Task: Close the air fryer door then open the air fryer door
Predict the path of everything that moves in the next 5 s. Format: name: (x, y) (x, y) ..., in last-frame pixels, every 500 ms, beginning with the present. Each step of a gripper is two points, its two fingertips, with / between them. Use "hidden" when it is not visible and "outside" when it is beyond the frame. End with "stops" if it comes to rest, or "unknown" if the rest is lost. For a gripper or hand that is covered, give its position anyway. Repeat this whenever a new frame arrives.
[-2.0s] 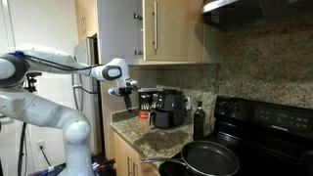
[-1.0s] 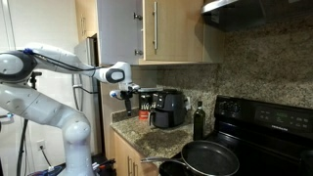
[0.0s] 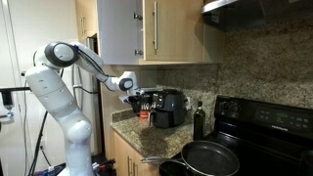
gripper: (139, 116)/(135, 113) (144, 111)/(140, 108) (147, 110)/(142, 108) (154, 111)/(147, 109) (151, 113)/(145, 111) (152, 114)/(146, 112) (155, 115)/(149, 112) (158, 115)/(153, 112) (161, 113)/(156, 111) (157, 115)/(152, 113) (153, 112)/(147, 111)

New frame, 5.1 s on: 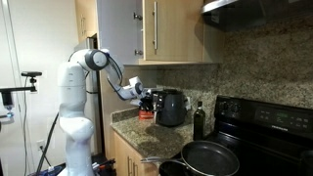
gripper: (153, 113)/(147, 111) (157, 113)/(152, 110) (158, 113)/(152, 110) (160, 114)/(155, 112) (159, 115)/(157, 114) (159, 115)/(157, 114) (158, 116)/(156, 115) (155, 118)/(153, 118) (152, 118)/(149, 117) (155, 113)/(151, 112) (159, 112)/(155, 111)

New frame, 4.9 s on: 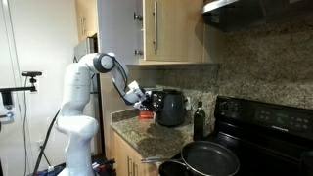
gripper: (156, 113)/(152, 112) (160, 110)/(156, 109) (158, 110)/(156, 109) (160, 114)/(156, 112) (160, 115)/(156, 114) (159, 115)/(156, 114) (158, 115)/(156, 114) (158, 115)/(155, 115) (153, 117)/(151, 116) (156, 115)/(152, 114) (149, 108)/(144, 106)

